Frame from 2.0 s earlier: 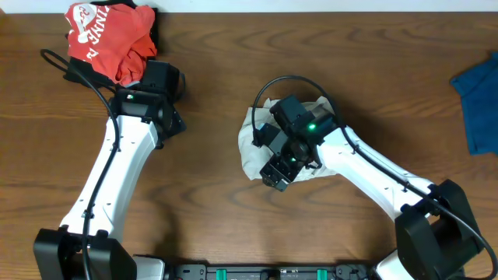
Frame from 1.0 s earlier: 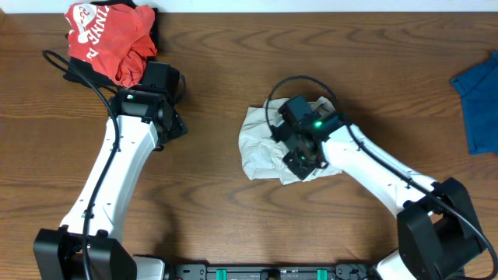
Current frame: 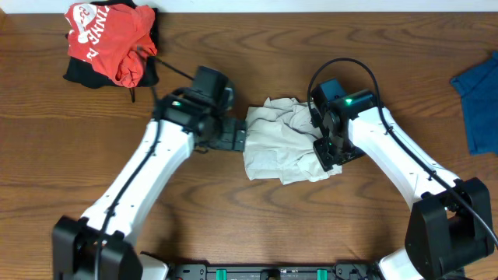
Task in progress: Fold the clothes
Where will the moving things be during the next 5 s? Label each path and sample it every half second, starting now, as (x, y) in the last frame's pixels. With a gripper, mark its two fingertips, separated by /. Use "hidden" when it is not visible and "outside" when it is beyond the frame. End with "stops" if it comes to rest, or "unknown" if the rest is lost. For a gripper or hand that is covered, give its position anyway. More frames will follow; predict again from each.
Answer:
light grey shirt: (292, 140) (292, 140) (292, 140) (292, 140) (292, 140) (292, 140) (294, 141) (302, 142) (309, 145) stops
robot's left gripper: (211, 136)/(247, 142) (237, 147)/(270, 155) (254, 153)/(285, 161) (251, 160)/(282, 168) (248, 158)/(279, 165) (248, 158)/(279, 165) (244, 160)/(271, 167) (241, 164)/(244, 165) (227, 161)/(254, 166) (258, 168)/(287, 170) (272, 171)/(301, 176)
robot's right gripper: (324, 165)/(344, 157) (327, 148)/(348, 146) (321, 140)/(337, 141) (321, 151)/(333, 153) (319, 169)/(334, 174) (318, 172)/(321, 173) (334, 175)/(334, 175) (356, 165)/(356, 165) (363, 165)/(363, 165) stops

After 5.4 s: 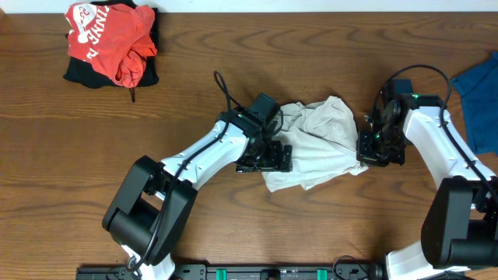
light grey shirt: (310, 145) (310, 145) (308, 147) (296, 155) (282, 161) (280, 161) (279, 161) (279, 161) (279, 160) (278, 157) (277, 154)
robot's left gripper: (262, 169)/(293, 169) (262, 174)/(291, 173) (272, 180)/(273, 180) (254, 185)/(254, 185) (219, 188)/(250, 189) (212, 149)/(247, 150) (220, 131)/(253, 131) (226, 133)/(256, 133) (243, 130)/(244, 130) (241, 128)/(241, 128) (226, 125)/(242, 125)
robot's right gripper: (363, 163)/(363, 163) (361, 163)/(361, 163) (360, 162)/(360, 162) (356, 161)/(356, 161) (359, 159)/(374, 163) (341, 112)/(360, 116) (301, 113)/(316, 111) (306, 120)/(310, 120) (314, 116)/(314, 116) (322, 111)/(322, 111) (322, 108)/(340, 106)

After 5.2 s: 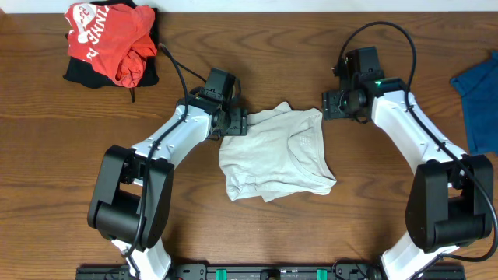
robot's left gripper: (218, 125)/(246, 125) (197, 119)/(234, 121) (222, 142)/(256, 143) (234, 157)/(264, 157) (233, 164)/(262, 163) (231, 166)/(260, 165) (228, 165)/(258, 165) (222, 146)/(256, 149) (198, 146)/(231, 141) (207, 153)/(236, 146) (210, 155)/(239, 147)
robot's right gripper: (324, 108)/(349, 105) (307, 107)/(317, 105) (271, 143)/(278, 141) (274, 143)/(281, 142) (276, 150)/(280, 150) (293, 156)/(299, 158) (310, 147)/(317, 148) (305, 116)/(333, 119) (322, 118)/(353, 122) stops

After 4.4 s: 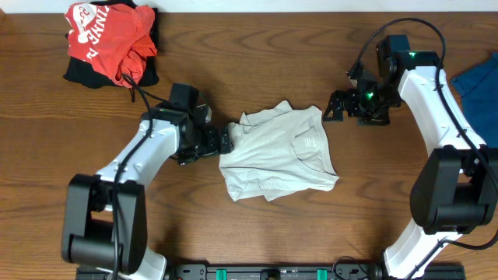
light grey shirt: (278, 152) (278, 152) (280, 151) (289, 151) (297, 152) (278, 129) (243, 91) (207, 53) (186, 23) (164, 11) (132, 13)
robot's left gripper: (205, 154)/(235, 147) (210, 155)/(239, 148) (220, 157)/(249, 150) (249, 152)/(275, 147) (262, 158)/(263, 157) (261, 138)/(261, 137) (231, 64)/(232, 64) (185, 27)/(186, 27) outside outside outside

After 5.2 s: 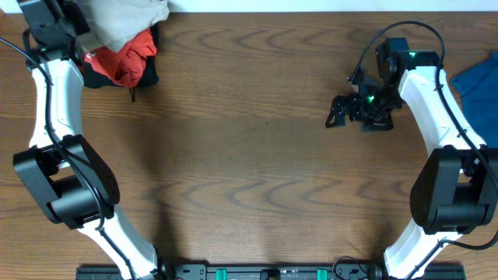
light grey shirt: (118, 16) (115, 23) (112, 24) (108, 25) (109, 25) (113, 26) (116, 24) (109, 27) stops
robot's left gripper: (57, 9)/(58, 8) (56, 30)/(66, 27) (27, 36)/(66, 22) outside (49, 14)/(82, 1) (53, 10)/outside outside (100, 5)/(135, 2) outside (53, 7)/outside (53, 5)/outside

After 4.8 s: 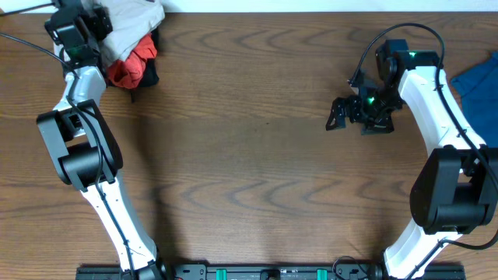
robot's left gripper: (55, 14)/(91, 6) outside (43, 30)/(79, 19) (44, 9)/outside outside (85, 10)/(121, 4) outside (30, 21)/outside (45, 108)/(100, 85) (97, 128)/(141, 107) (114, 121)/(154, 100)
robot's right gripper: (328, 127)/(360, 132) (328, 127)/(360, 132) (328, 127)/(360, 132) (328, 127)/(360, 132) (328, 126)/(360, 130) (328, 125)/(360, 129) (326, 118)/(358, 123) (342, 126)/(384, 125) (354, 158)/(399, 155) (359, 160)/(405, 158) (360, 161)/(405, 160)

